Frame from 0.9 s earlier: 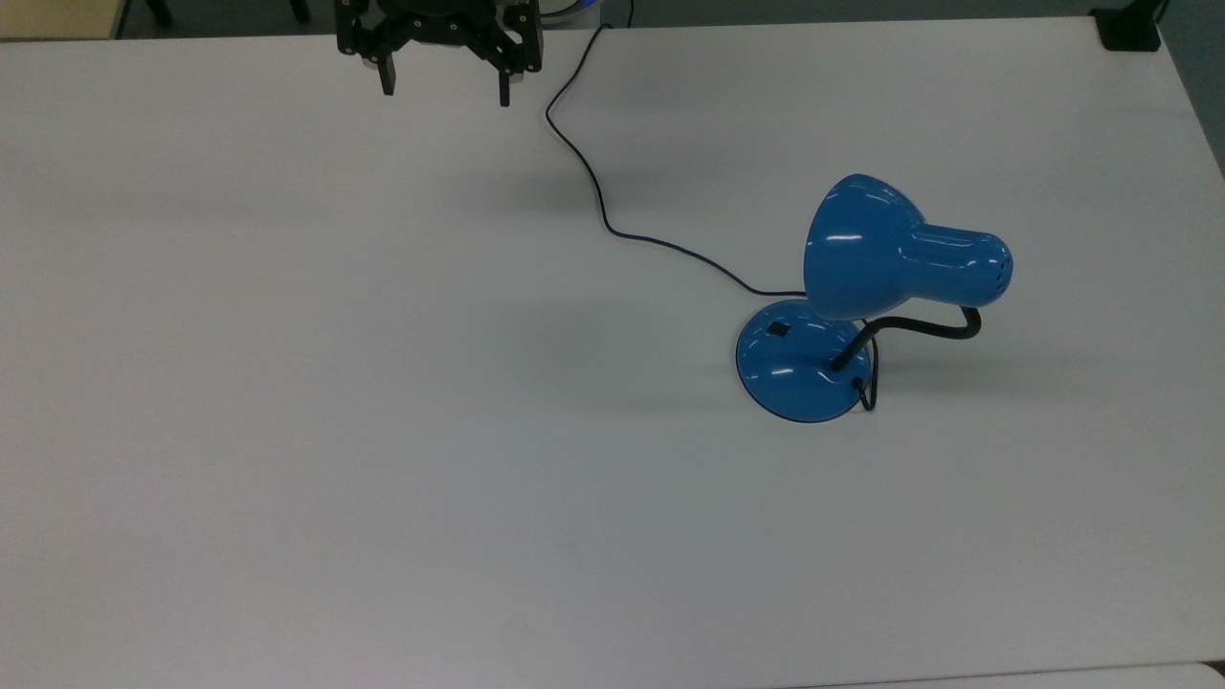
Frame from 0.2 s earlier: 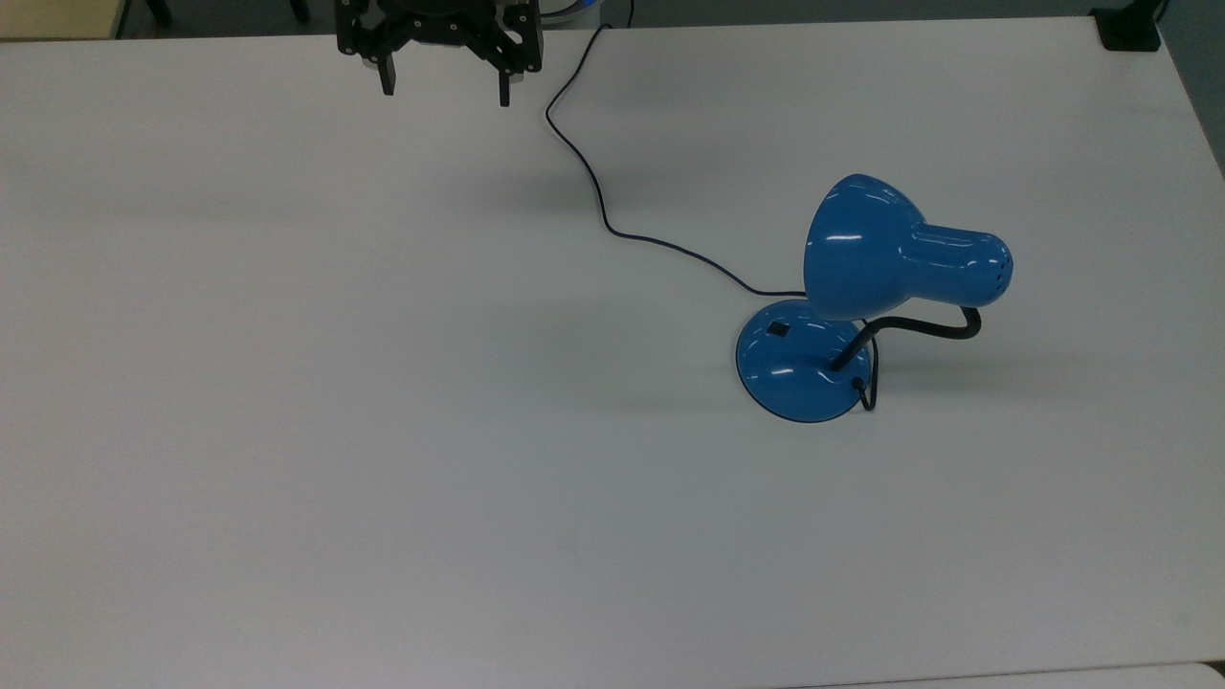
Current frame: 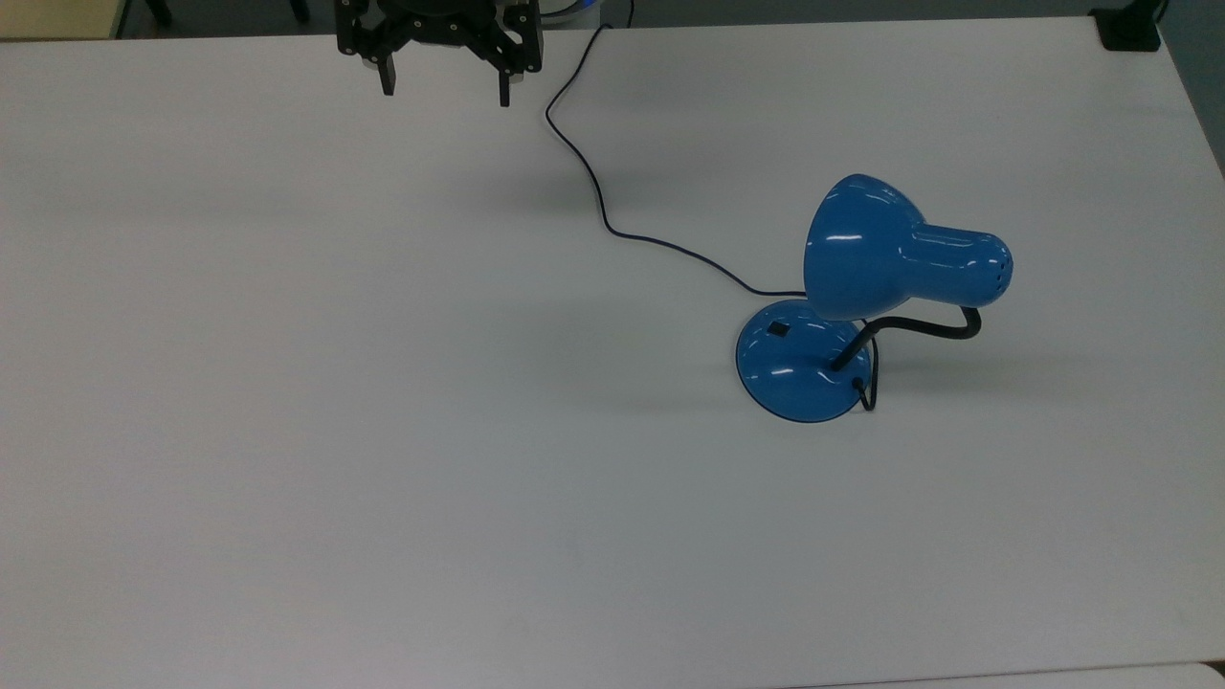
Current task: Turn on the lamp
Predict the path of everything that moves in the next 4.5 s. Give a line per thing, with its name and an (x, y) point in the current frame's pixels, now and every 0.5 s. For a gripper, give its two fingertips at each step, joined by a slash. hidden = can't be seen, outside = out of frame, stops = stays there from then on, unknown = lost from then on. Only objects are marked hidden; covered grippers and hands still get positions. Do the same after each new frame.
gripper: (395, 88)/(499, 99) (430, 106)/(469, 109) (516, 153)/(517, 153) (654, 257)/(655, 257) (746, 312)/(747, 311) (792, 332)/(792, 332) (792, 337)/(793, 337) (720, 275)/(720, 275) (598, 201)/(600, 200) (488, 124)/(519, 127)

